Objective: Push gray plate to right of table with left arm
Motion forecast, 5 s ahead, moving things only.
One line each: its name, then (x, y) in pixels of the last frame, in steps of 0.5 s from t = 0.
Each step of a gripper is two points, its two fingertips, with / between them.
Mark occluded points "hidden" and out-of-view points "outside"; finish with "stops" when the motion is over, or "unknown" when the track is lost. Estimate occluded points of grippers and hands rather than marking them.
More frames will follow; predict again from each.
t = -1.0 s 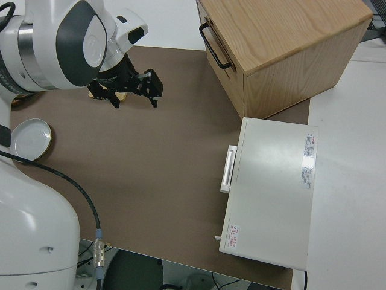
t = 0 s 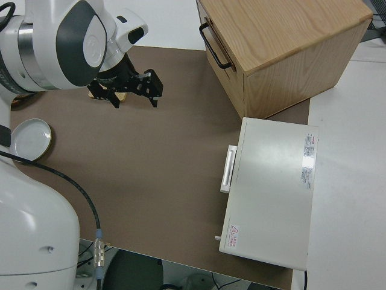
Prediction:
gray plate: (31, 140) (31, 140) (31, 140) (31, 139) (31, 139) (32, 138) (36, 138) (49, 137) (77, 139) (98, 141) (115, 144)
left gripper: outside outside outside outside (16, 139)/(14, 141) (16, 139)/(14, 141) (21, 140)/(19, 141) (33, 142)/(31, 144) (61, 147)/(58, 149) (81, 152)/(78, 153) (98, 156)/(95, 157)

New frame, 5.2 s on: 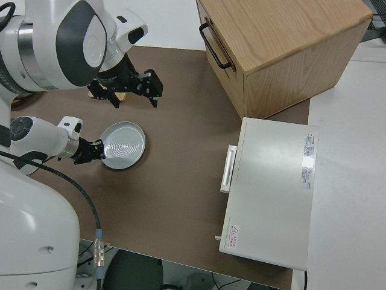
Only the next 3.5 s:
left gripper: (105, 157)/(102, 158) (108, 158)/(103, 161) (106, 155)/(95, 160) (95, 146)/(70, 154) (50, 129)/(25, 132) outside outside outside

